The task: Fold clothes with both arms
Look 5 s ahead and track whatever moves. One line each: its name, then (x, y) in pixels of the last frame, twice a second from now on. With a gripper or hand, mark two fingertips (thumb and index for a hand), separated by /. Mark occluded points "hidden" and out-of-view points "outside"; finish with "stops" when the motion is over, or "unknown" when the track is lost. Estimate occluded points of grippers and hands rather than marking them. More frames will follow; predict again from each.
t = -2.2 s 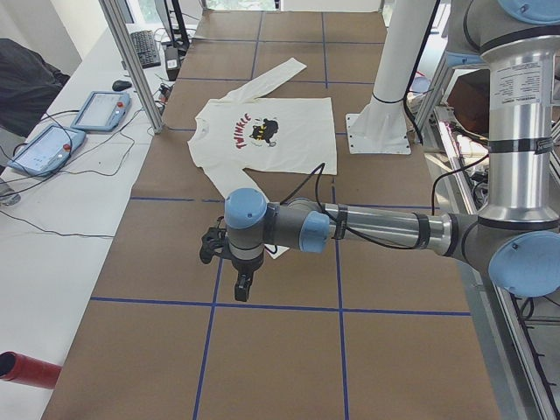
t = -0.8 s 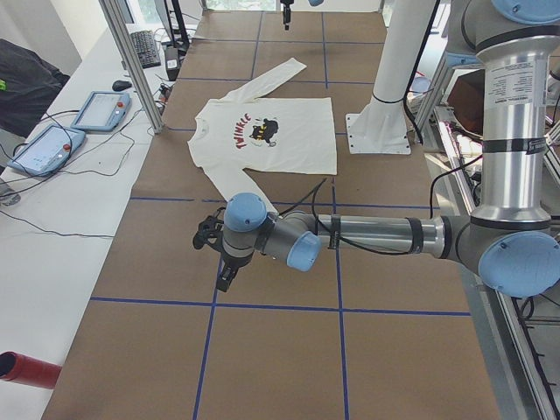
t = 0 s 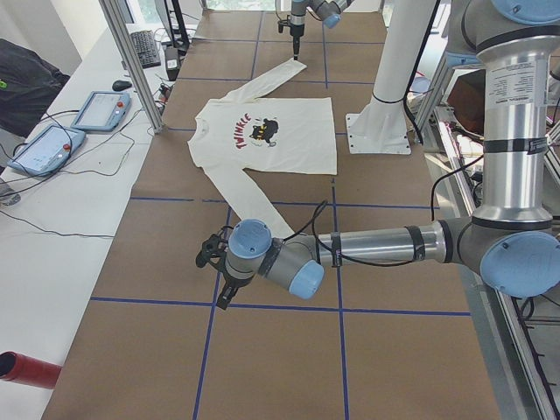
green-handled stick tool: (3, 84) (7, 88) (11, 91) (15, 91) stops
human hand: outside outside (8, 90)/(11, 86) (14, 89)/(18, 88) (18, 89)/(22, 88) (19, 91)/(24, 88) (20, 93)/(25, 89) stops
robot's left gripper: (225, 301)/(241, 274) (225, 302)/(241, 275) (224, 300)/(240, 274) (223, 299)/(239, 273) (223, 299)/(239, 273) (223, 300)/(239, 274) (222, 300)/(238, 274) (222, 300)/(238, 274) (220, 300)/(236, 274) (214, 302)/(230, 275) (212, 303)/(228, 277)
robot's right gripper: (296, 61)/(296, 53) (297, 64)/(297, 55) (297, 65)/(298, 57) (297, 66)/(297, 58) (298, 66)/(298, 61) (298, 65)/(298, 64) (295, 65)/(295, 65) (275, 72)/(275, 72) (246, 85)/(246, 85) (218, 99)/(218, 99) (225, 133)/(225, 133)

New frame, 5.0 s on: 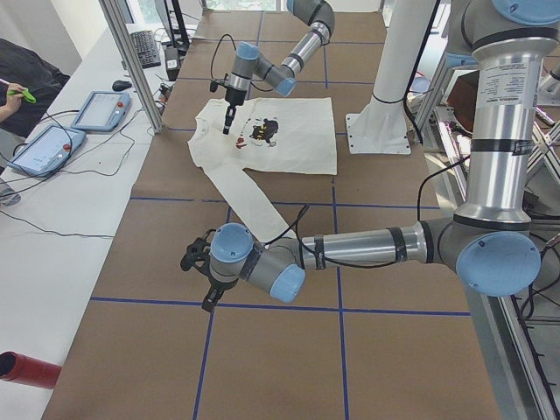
robot's left gripper: (212, 303)/(228, 277) (212, 305)/(228, 279) (210, 306)/(226, 279) (209, 312)/(225, 285) (211, 293)/(221, 266) (242, 269)/(243, 242) (266, 252)/(262, 228) (283, 246)/(275, 225) (289, 256)/(280, 235) stops
robot's right gripper: (225, 133)/(225, 133) (231, 141)/(231, 141) (228, 141)/(228, 140) (228, 142)/(229, 137) (231, 137)/(235, 130) (236, 108)/(240, 99) (250, 81)/(250, 72) (257, 72)/(256, 63) stops

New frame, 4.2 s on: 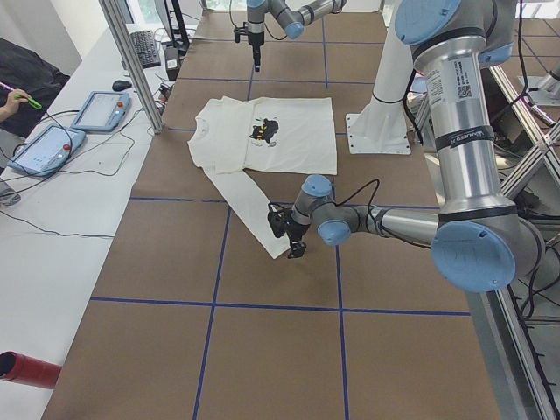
cream long-sleeved cat-print shirt: (257, 149) (257, 149) (257, 149) (258, 149) (259, 150) (259, 147) (259, 145) (259, 142) (260, 138) stops
robot's left gripper: (289, 257)/(280, 237) (290, 258)/(281, 238) (289, 257)/(282, 240) (286, 251)/(283, 244) (285, 246)/(284, 244) (280, 225)/(280, 224) (256, 181)/(256, 181) (238, 131)/(238, 131) (223, 87)/(223, 87) (224, 85)/(224, 84) (233, 90)/(233, 89)
robot's right gripper: (258, 73)/(257, 63) (258, 73)/(257, 63) (258, 72)/(257, 63) (258, 72)/(257, 63) (258, 72)/(257, 63) (261, 70)/(261, 61) (268, 62)/(268, 53) (273, 54)/(274, 45) stops

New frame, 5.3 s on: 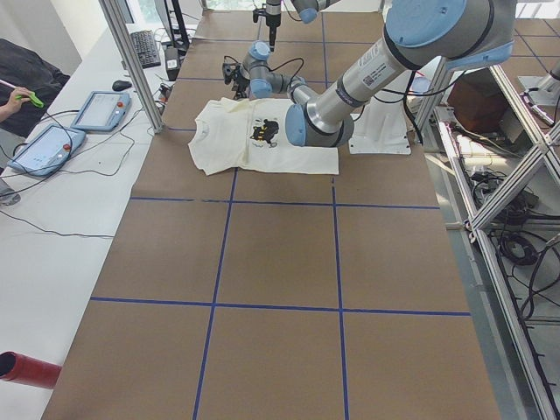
robot's left gripper: (235, 99)/(234, 92) (237, 102)/(235, 84) (245, 116)/(244, 99) (258, 136)/(261, 120) (266, 144)/(270, 126) (266, 143)/(270, 125) (266, 142)/(270, 124) (267, 142)/(270, 125) (267, 143)/(270, 125) (268, 145)/(271, 127) (298, 159)/(294, 141)
robot's right gripper: (273, 52)/(274, 44) (272, 52)/(273, 44) (274, 56)/(275, 48) (283, 65)/(286, 59) (305, 86)/(308, 78) (323, 99)/(324, 90) (328, 104)/(329, 95) (329, 104)/(329, 99) (328, 103)/(329, 100) (327, 100)/(327, 100) (324, 99)/(325, 99)

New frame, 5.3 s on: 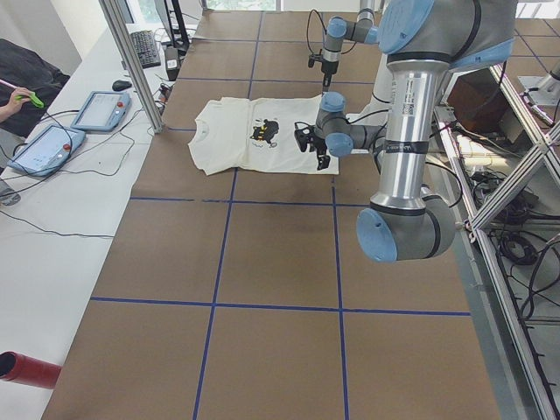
cream long-sleeved cat-print shirt: (263, 136) (263, 136) (263, 136) (263, 136) (263, 135) (263, 135) (263, 135) (270, 132) stops
robot's left gripper: (318, 169)/(311, 152) (338, 176)/(330, 161) (340, 179)/(332, 165) (339, 179)/(332, 167) (337, 176)/(333, 169) (335, 172)/(334, 171) (334, 168)/(333, 167) (340, 156)/(339, 155) (359, 136)/(358, 135) (354, 133)/(353, 132) (318, 131)/(318, 129)
robot's right gripper: (324, 98)/(324, 98) (324, 96)/(324, 95) (323, 95)/(323, 94) (323, 94)/(323, 94) (322, 94)/(322, 94) (322, 94)/(322, 94) (323, 93)/(323, 93) (329, 84)/(329, 83) (344, 73)/(344, 72) (333, 74)/(333, 74) (301, 75)/(302, 75)

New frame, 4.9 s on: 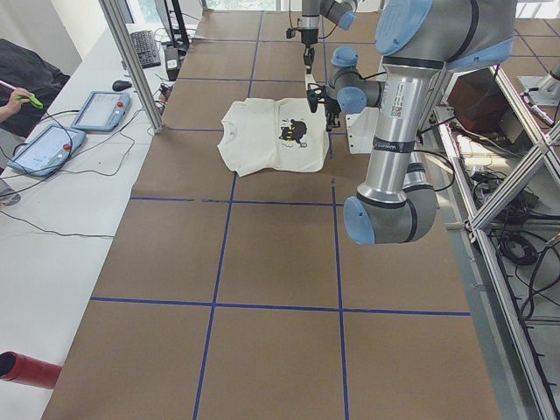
cream long-sleeved cat-print shirt: (275, 134) (270, 134) (264, 135) (259, 136) stops
robot's left gripper: (329, 131)/(329, 130) (292, 135)/(292, 134) (268, 142)/(268, 141) (248, 151)/(247, 150) (238, 155)/(238, 154) (234, 159)/(234, 158) (234, 159)/(234, 158) (235, 160)/(233, 154) (237, 162)/(231, 147) (238, 156)/(233, 140) (239, 152)/(234, 135)
robot's right gripper: (310, 75)/(310, 75) (279, 78)/(279, 77) (259, 76)/(260, 76) (250, 81)/(250, 81) (243, 85)/(244, 85) (240, 87)/(240, 87) (239, 89)/(239, 88) (238, 90)/(241, 88) (240, 91)/(248, 85) (268, 97)/(274, 91) (279, 100)/(284, 93)

